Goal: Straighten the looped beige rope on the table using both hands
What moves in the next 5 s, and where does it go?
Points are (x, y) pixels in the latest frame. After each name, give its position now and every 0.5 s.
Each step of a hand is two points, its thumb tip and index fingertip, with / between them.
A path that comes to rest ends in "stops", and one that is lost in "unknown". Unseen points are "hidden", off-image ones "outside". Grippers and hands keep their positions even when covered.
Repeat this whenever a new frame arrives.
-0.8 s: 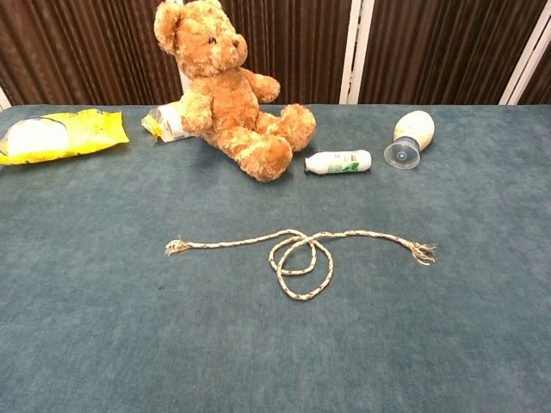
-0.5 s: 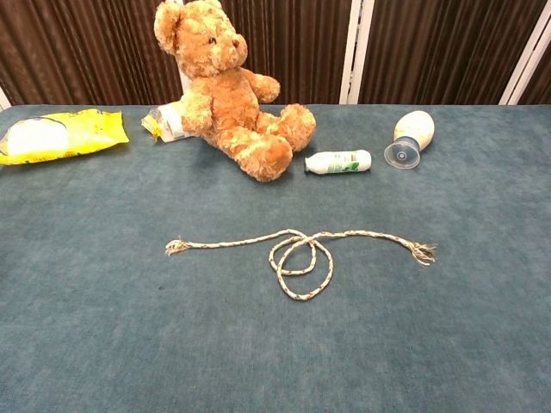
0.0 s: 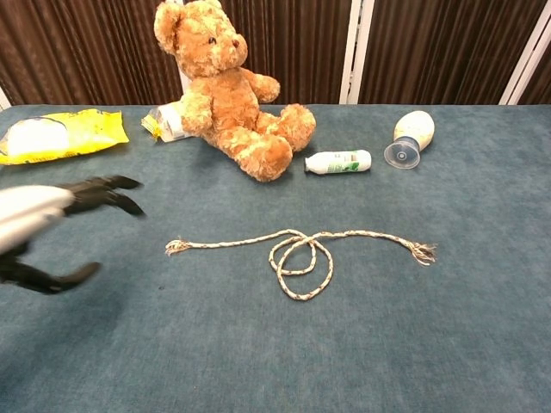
beige rope: (302, 254) (302, 254) (302, 254) (302, 255) (300, 254) (297, 254) (291, 254) (289, 254) (287, 253) (287, 253) (290, 250)
left robot hand: (98, 266)/(143, 214) (173, 256)/(196, 232) (179, 249)/(195, 234) (181, 250)/(185, 246) (170, 243)/(174, 238) (158, 236)/(162, 232) (142, 232)/(145, 228) (136, 230)/(140, 226) (134, 228)/(137, 224) (132, 227)/(136, 223) (114, 216)/(118, 213)
right robot hand: outside outside outside outside outside (536, 236)/(528, 186) (465, 253)/(445, 217) (439, 258)/(424, 230) (424, 256)/(416, 240) (423, 249)/(418, 240) (452, 227)/(447, 218)

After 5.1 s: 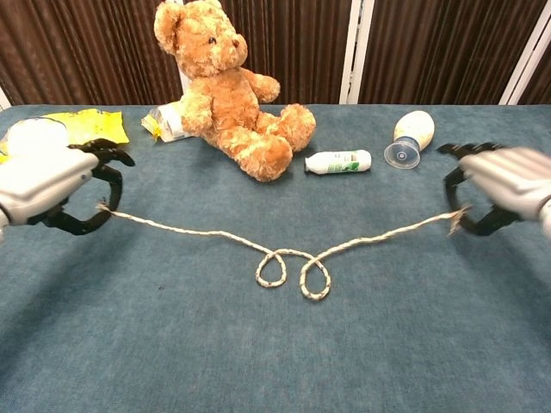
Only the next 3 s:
beige rope: (291, 249) (300, 243) (286, 209) (287, 230) (290, 243) stops
left robot hand: (108, 213)/(113, 209) (45, 213)/(49, 210) (15, 214)/(19, 211) (18, 226)/(22, 222) (21, 244)/(47, 199) (12, 229)/(48, 160) outside
right robot hand: (461, 220)/(455, 212) (549, 198)/(549, 188) outside outside outside outside outside

